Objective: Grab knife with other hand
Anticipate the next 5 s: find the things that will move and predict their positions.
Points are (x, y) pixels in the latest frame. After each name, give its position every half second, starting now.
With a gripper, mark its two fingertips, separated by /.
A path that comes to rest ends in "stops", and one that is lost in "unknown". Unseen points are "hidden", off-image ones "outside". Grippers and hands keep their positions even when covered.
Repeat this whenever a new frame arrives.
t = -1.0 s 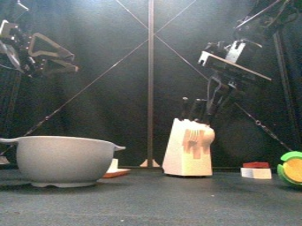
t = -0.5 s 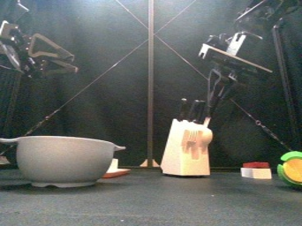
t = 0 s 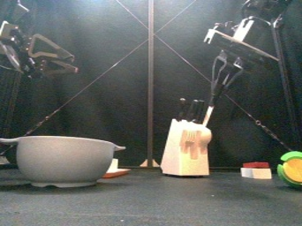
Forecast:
black-handled knife: (209, 110) (216, 93) (202, 67) (166, 46) (138, 63) (129, 79) (124, 87) (124, 81) (123, 76) stops
left gripper: (74, 58)/(77, 70) (73, 58)/(77, 70) (74, 52)/(78, 65) (73, 29)/(80, 46) (70, 37)/(78, 50) (74, 65)/(77, 74) (78, 76)/(78, 84) (83, 63)/(84, 72) (88, 51)/(89, 61) (92, 73)/(90, 80) (96, 83)/(94, 89)
right gripper: (212, 95)/(218, 97) (221, 77)/(226, 79) (212, 50)/(216, 54) (180, 32)/(183, 37) (151, 49)/(153, 54) (140, 69)/(142, 74) (134, 79)/(136, 83) (134, 73)/(136, 77) (134, 67)/(136, 72) stops

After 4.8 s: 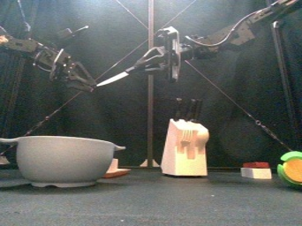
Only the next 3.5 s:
black-handled knife: (123, 75) (128, 77) (129, 78) (126, 81) (125, 84) (125, 84) (125, 84) (125, 88)
left gripper: (96, 84)/(93, 90) (97, 80)/(96, 88) (98, 81)/(100, 90) (101, 86)/(104, 95) (107, 88)/(108, 95) (109, 92)/(110, 98) (109, 90)/(110, 95) (108, 92)/(108, 96)
right gripper: (134, 67)/(135, 71) (138, 68)/(140, 72) (140, 69)/(142, 74) (137, 72)/(139, 76) (135, 75)/(137, 79) (135, 75)/(137, 79) (135, 75)/(137, 79) (137, 80)/(139, 84)

